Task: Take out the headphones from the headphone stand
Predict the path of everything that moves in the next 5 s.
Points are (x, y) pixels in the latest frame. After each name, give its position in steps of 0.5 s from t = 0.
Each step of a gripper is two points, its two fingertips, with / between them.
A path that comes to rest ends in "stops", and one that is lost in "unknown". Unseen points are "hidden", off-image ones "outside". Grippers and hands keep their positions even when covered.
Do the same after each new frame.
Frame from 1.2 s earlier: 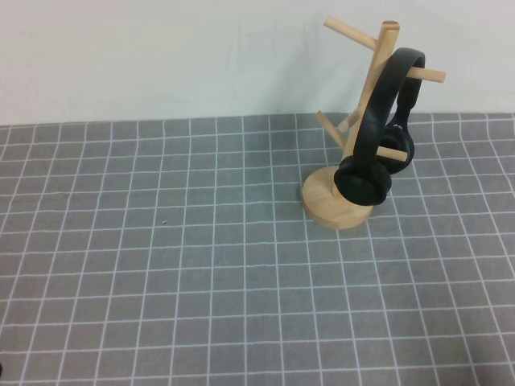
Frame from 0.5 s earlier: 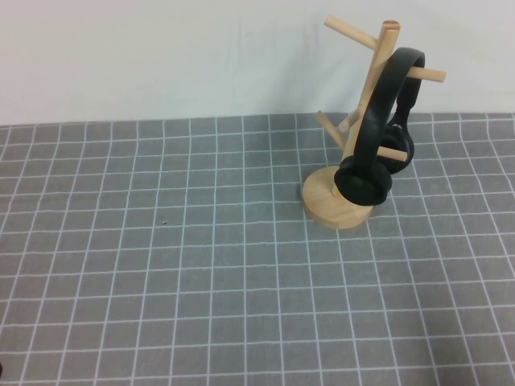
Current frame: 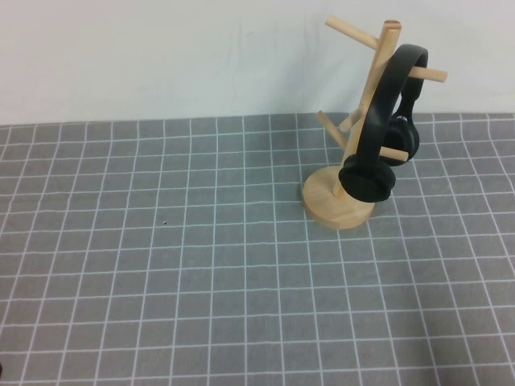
black headphones: (383, 123) (380, 126) (381, 125) (381, 125) (381, 124) (406, 117) (447, 103) (512, 209) (471, 245) (431, 281) (406, 303)
black robot gripper: outside outside (466, 167)/(469, 160) (393, 108)/(400, 95) (363, 89)/(370, 78) (361, 79)/(367, 69) (373, 66)/(378, 56) (472, 211)/(473, 201) (417, 229)/(417, 215) (363, 248)/(360, 229) (357, 260)/(352, 238)

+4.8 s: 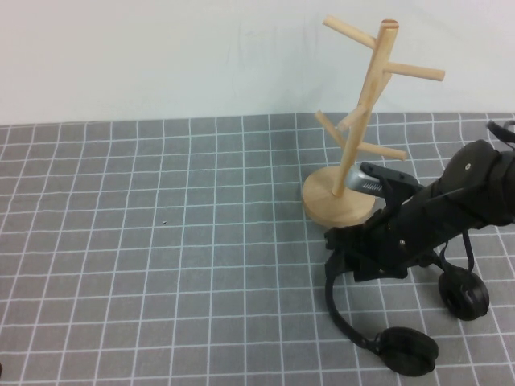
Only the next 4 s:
black robot gripper: (330, 259)/(326, 237) (397, 261)/(392, 238) (451, 262)/(445, 239) outside outside outside outside outside outside

